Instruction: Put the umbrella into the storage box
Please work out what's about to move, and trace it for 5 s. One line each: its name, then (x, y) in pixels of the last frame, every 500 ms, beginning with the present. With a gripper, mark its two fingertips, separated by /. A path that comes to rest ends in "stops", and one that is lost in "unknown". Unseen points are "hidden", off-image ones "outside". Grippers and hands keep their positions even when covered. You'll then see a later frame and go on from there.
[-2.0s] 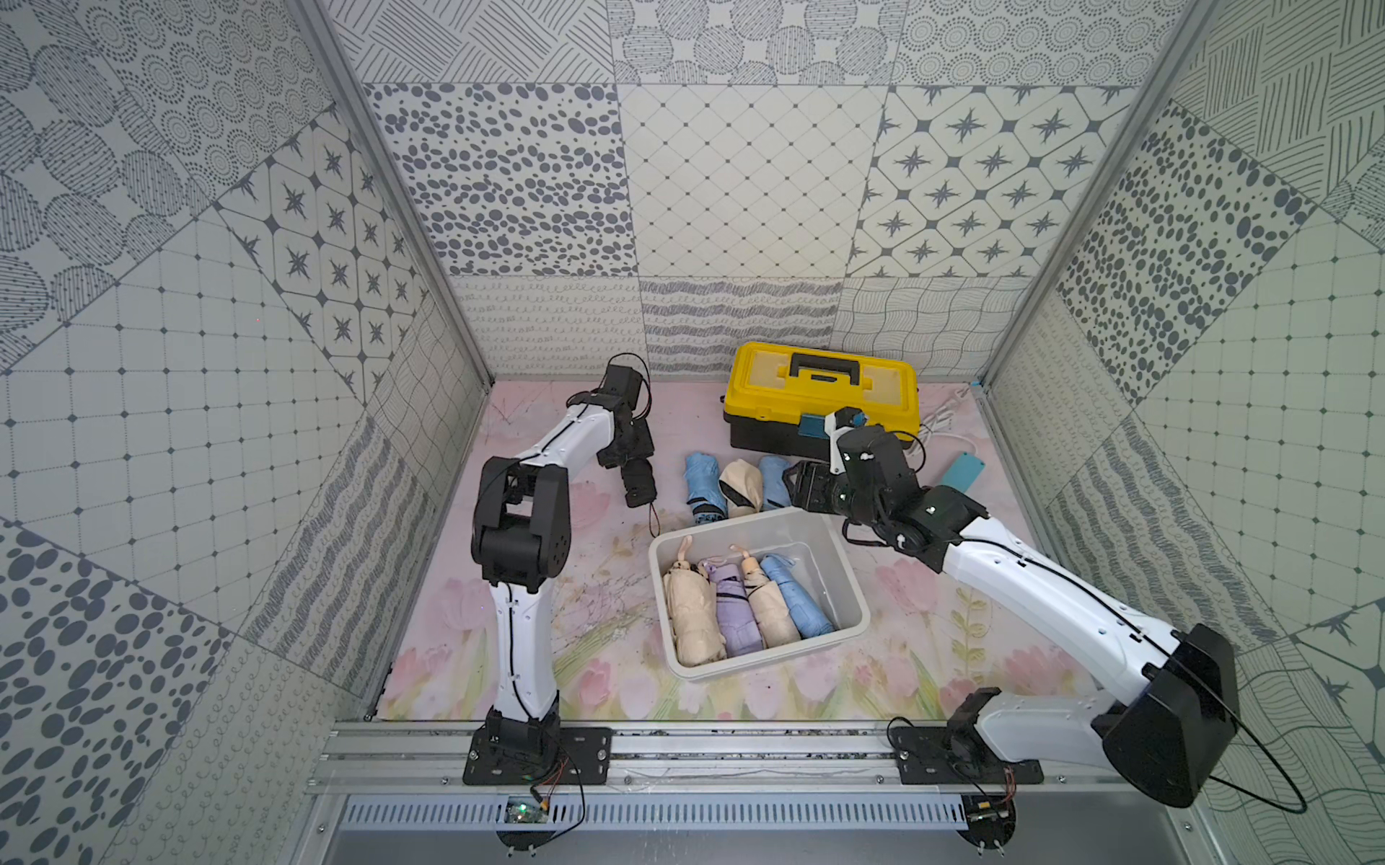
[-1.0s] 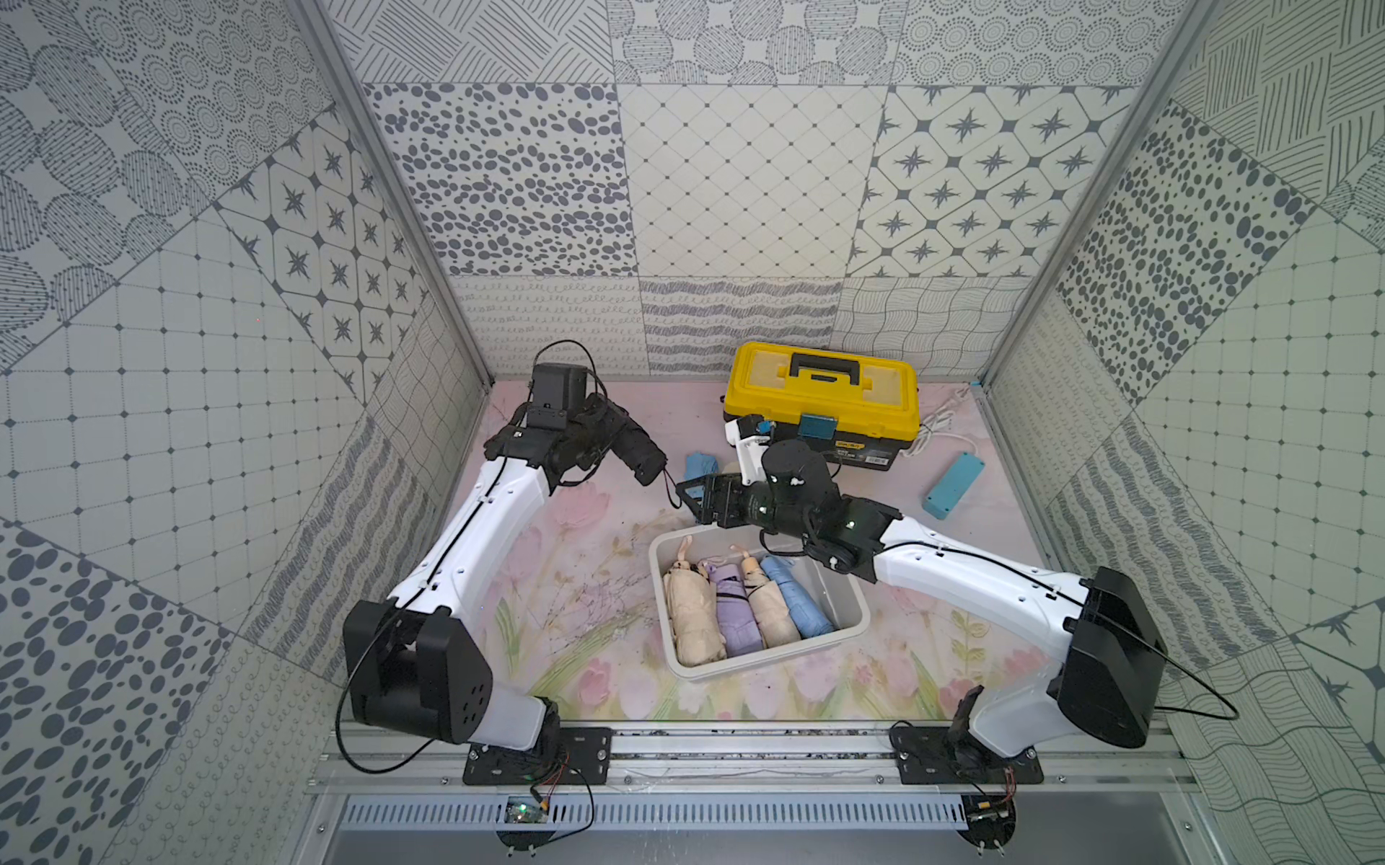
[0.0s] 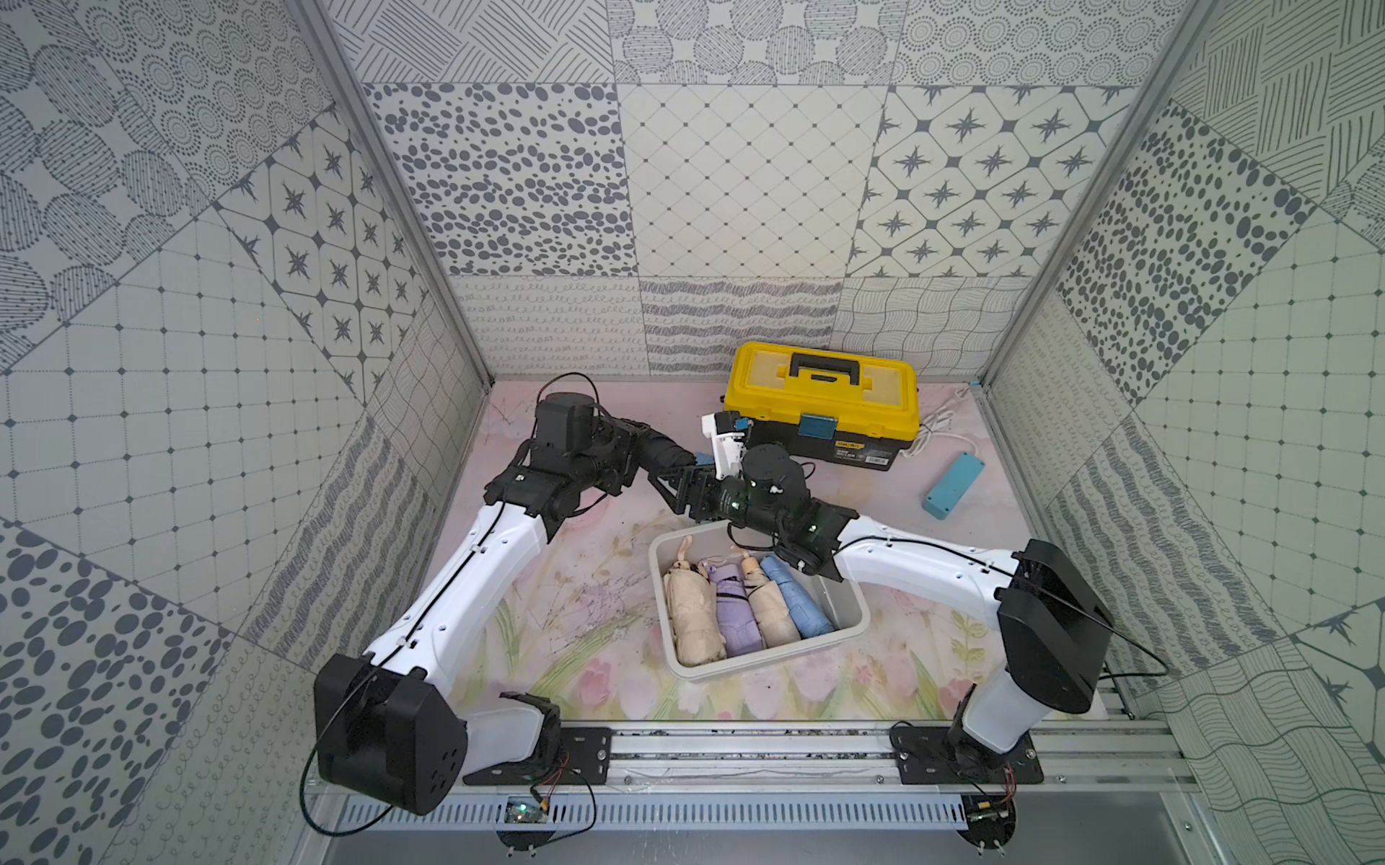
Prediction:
black folded umbrella: (667, 461) (669, 463) (671, 465) (673, 467) (720, 500) (739, 528) (721, 545) (714, 551) (717, 544) (727, 516) (731, 489)
robot's left gripper: (638, 448)/(643, 424) (640, 451)/(645, 427) (636, 458)/(640, 432) (616, 467)/(626, 422) (622, 431)/(670, 442) (669, 478)/(693, 536) (700, 518)/(704, 576) (708, 549)/(707, 572) (710, 548)/(711, 570) (724, 524)/(729, 538) (734, 508)/(737, 520)
robot's right gripper: (649, 475)/(674, 473) (646, 473)/(674, 467) (653, 468)/(668, 464) (673, 473)/(689, 469) (741, 495)/(756, 483) (752, 538)/(759, 518) (733, 554)/(737, 533) (730, 561)/(732, 539) (763, 563)/(776, 514) (747, 553)/(768, 526) (722, 507)/(742, 487)

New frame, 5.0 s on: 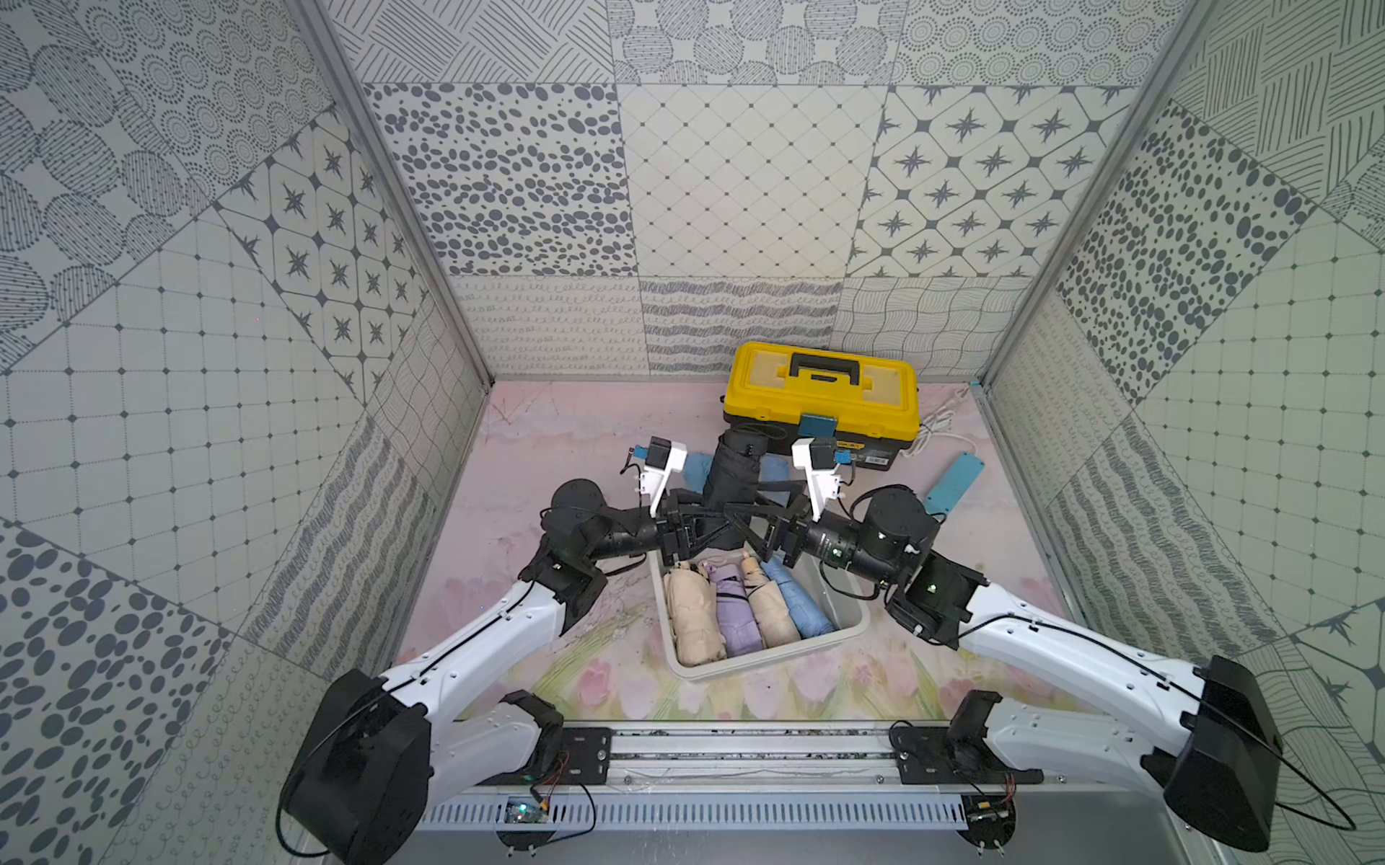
black folded umbrella: (731, 489) (726, 487) (733, 499) (760, 535) (750, 581) (735, 600) (734, 601) (726, 601) (681, 591) (665, 592) (664, 593)
white plastic storage box: (757, 593) (757, 593) (757, 593) (757, 593) (757, 593) (757, 593) (757, 593) (749, 593) (700, 582) (683, 584) (682, 584)
robot's left gripper: (733, 508)/(737, 521) (733, 507)/(735, 520) (725, 506)/(728, 542) (676, 515)/(698, 542) (654, 554)/(682, 546) (652, 579)/(681, 567) (660, 578)/(681, 570) (655, 569)/(662, 566) (604, 560)/(611, 557) (574, 559)/(606, 551) (573, 538)/(616, 526)
robot's right gripper: (724, 510)/(744, 489) (717, 480)/(727, 468) (712, 487)/(721, 479) (753, 525)/(766, 521) (731, 579)/(745, 575) (717, 592)/(732, 589) (722, 575)/(754, 569) (775, 505)/(809, 502) (771, 477)/(806, 474) (771, 495)/(809, 500) (757, 489)/(792, 494)

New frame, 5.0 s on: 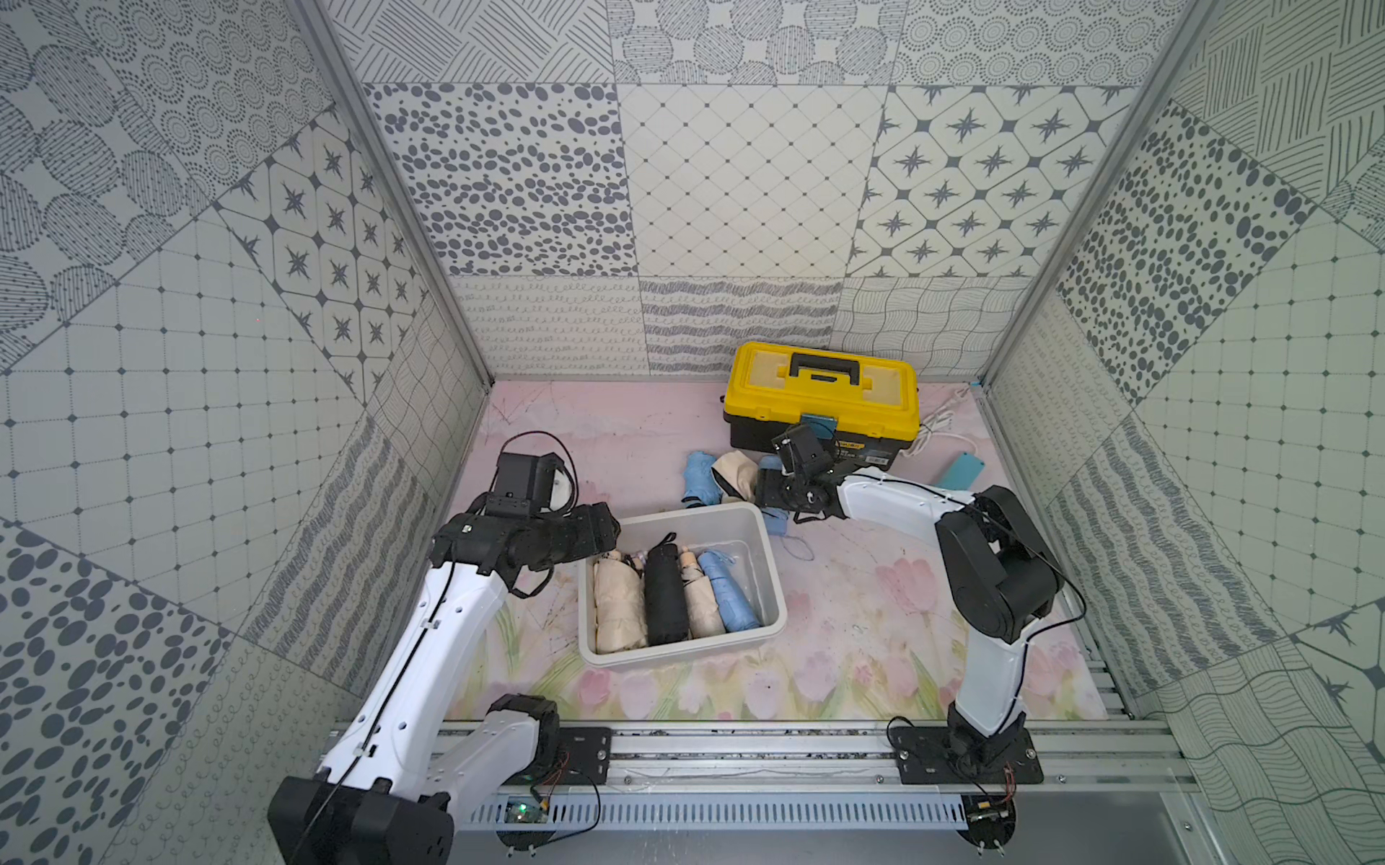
light blue folded umbrella: (775, 495) (775, 495) (775, 493) (797, 493) (820, 493) (784, 502) (740, 517) (740, 519) (738, 517) (736, 497) (725, 448)
robot's left gripper: (573, 537)/(617, 525) (574, 527)/(617, 512) (573, 525)/(615, 509) (579, 518)/(616, 501) (608, 501)/(638, 480) (677, 477)/(710, 457) (708, 474)/(728, 460) (719, 479)/(732, 470) (716, 476)/(724, 470) (708, 464)/(715, 457) (697, 429)/(704, 422)
robot's right gripper: (757, 490)/(791, 494) (759, 490)/(790, 494) (762, 487)/(786, 489) (786, 509)/(807, 511) (819, 494)/(842, 494) (774, 497)/(792, 483) (731, 520)/(745, 501) (730, 521)/(743, 502) (724, 522)/(742, 495) (746, 471)/(776, 462) (718, 454)/(735, 476)

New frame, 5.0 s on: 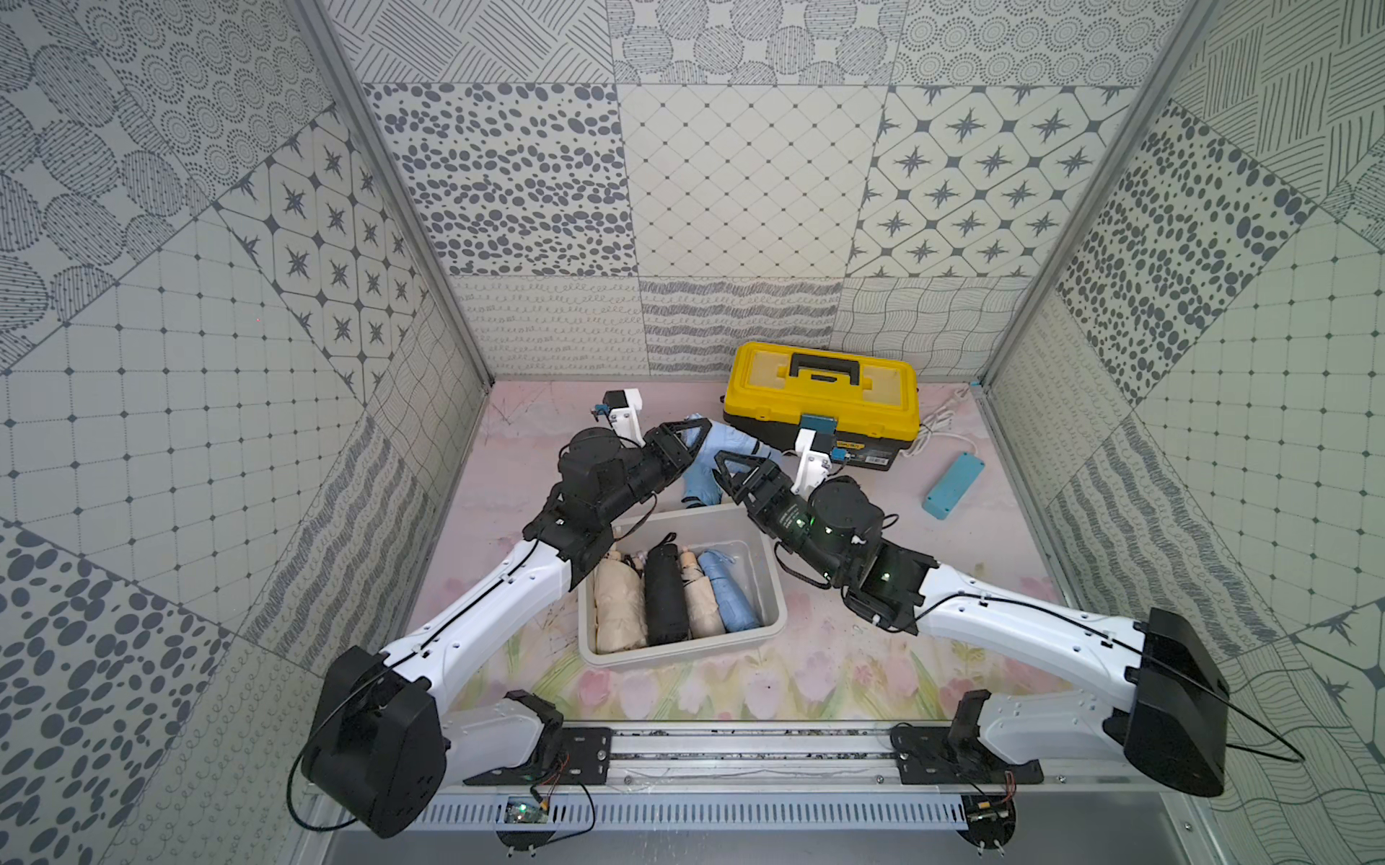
light blue folded umbrella: (725, 448) (714, 426) (703, 415) (699, 418) (697, 428) (697, 434) (724, 461) (738, 514) (740, 554) (741, 579) (747, 586)
robot's left gripper: (697, 429)/(704, 422) (675, 413)/(682, 407) (663, 407)/(670, 401) (654, 412)/(661, 405) (653, 423)/(659, 415) (648, 429)/(652, 420) (628, 461)/(638, 436) (599, 490)/(633, 463) (564, 547)/(606, 518) (562, 576)/(607, 548) (572, 568)/(616, 545)
robot's right gripper: (718, 454)/(735, 476) (714, 419)/(710, 451) (710, 425)/(705, 459) (702, 419)/(696, 450) (698, 419)/(694, 448) (689, 418)/(688, 429) (720, 456)/(725, 466) (730, 512)/(745, 514) (723, 547)/(739, 543) (723, 568)/(748, 556) (726, 528)/(765, 518)

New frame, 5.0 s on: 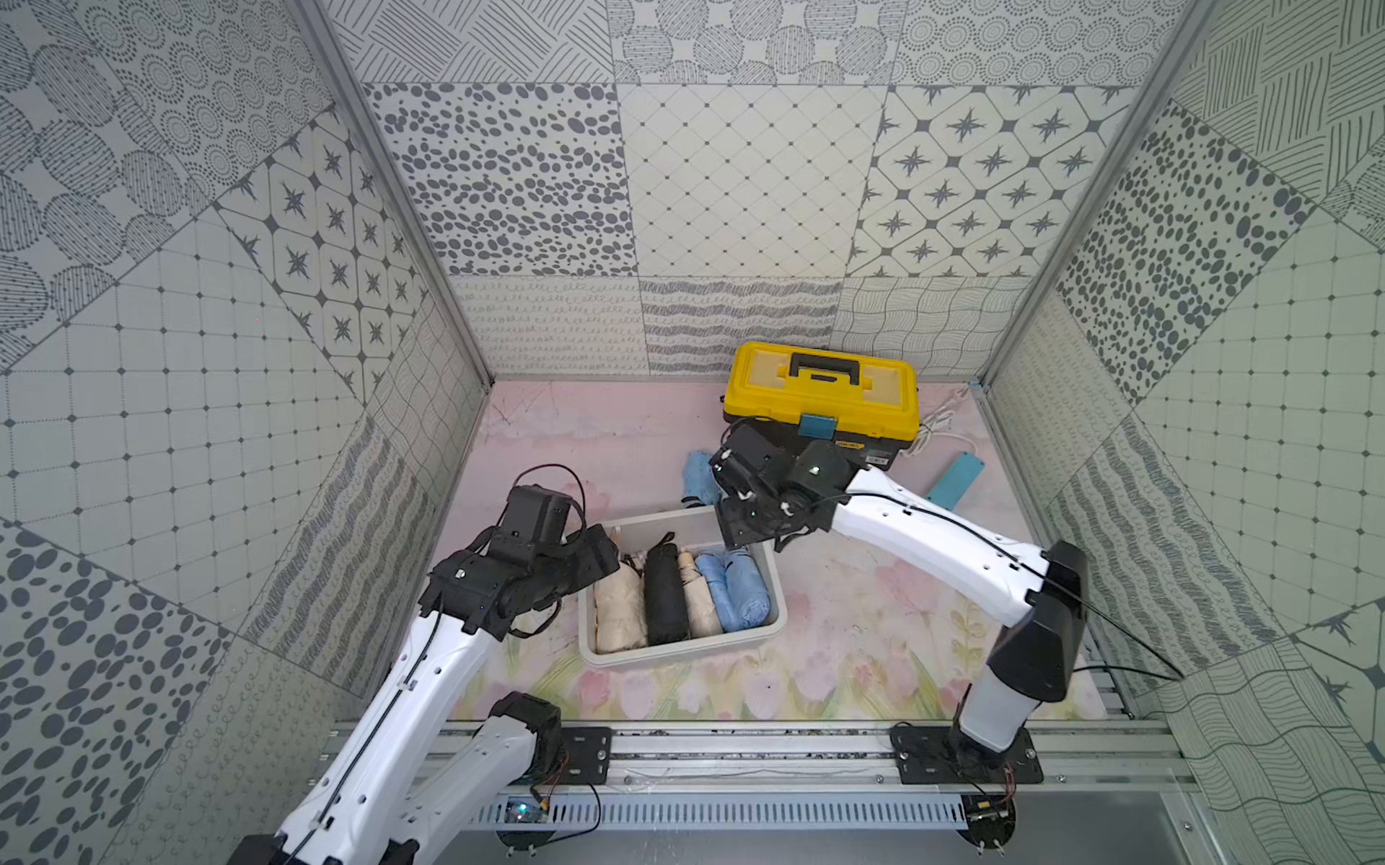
robot's left gripper: (572, 568)/(616, 545) (657, 502)/(694, 521) (708, 494)/(722, 525) (718, 510)/(723, 535) (719, 530)/(722, 561) (714, 497)/(721, 532) (714, 522)/(716, 551) (710, 465)/(733, 505) (669, 422)/(712, 443) (646, 418)/(693, 431) (634, 422)/(683, 434)
robot's right gripper: (726, 528)/(765, 518) (791, 507)/(825, 514) (806, 493)/(838, 505) (810, 492)/(839, 507) (811, 492)/(840, 507) (811, 496)/(839, 512) (812, 496)/(840, 513) (761, 491)/(791, 507) (733, 470)/(763, 490) (725, 477)/(748, 492) (721, 479)/(745, 492)

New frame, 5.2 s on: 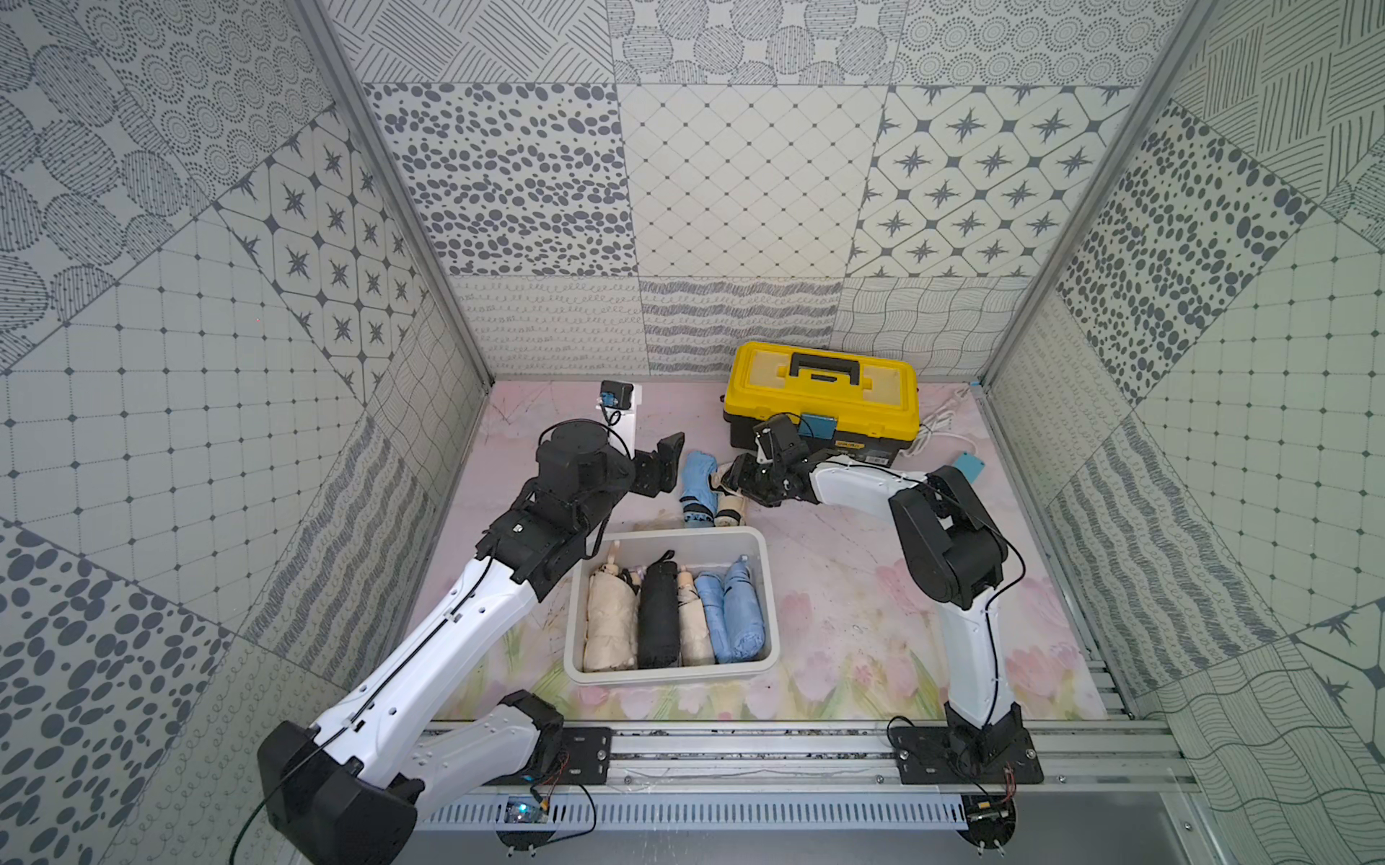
cream umbrella with black trim: (736, 491) (768, 506) (803, 507) (835, 493) (850, 484) (856, 479) (855, 478) (852, 478) (849, 475) (844, 468) (823, 447)
robot's left gripper: (629, 424)/(678, 435) (627, 425)/(676, 435) (642, 436)/(688, 444) (723, 458)/(764, 469) (822, 506)/(863, 550) (828, 491)/(873, 538) (818, 491)/(861, 542) (804, 484)/(848, 531) (826, 477)/(854, 504) (832, 481)/(846, 493) (791, 467)/(805, 471)
robot's right gripper: (723, 481)/(743, 491) (750, 490)/(765, 501) (798, 479)/(812, 492) (851, 456)/(863, 472) (866, 453)/(876, 471) (877, 451)/(886, 470) (874, 449)/(881, 468) (872, 450)/(879, 469) (869, 451)/(875, 471) (867, 442)/(878, 475) (861, 450)/(910, 444)

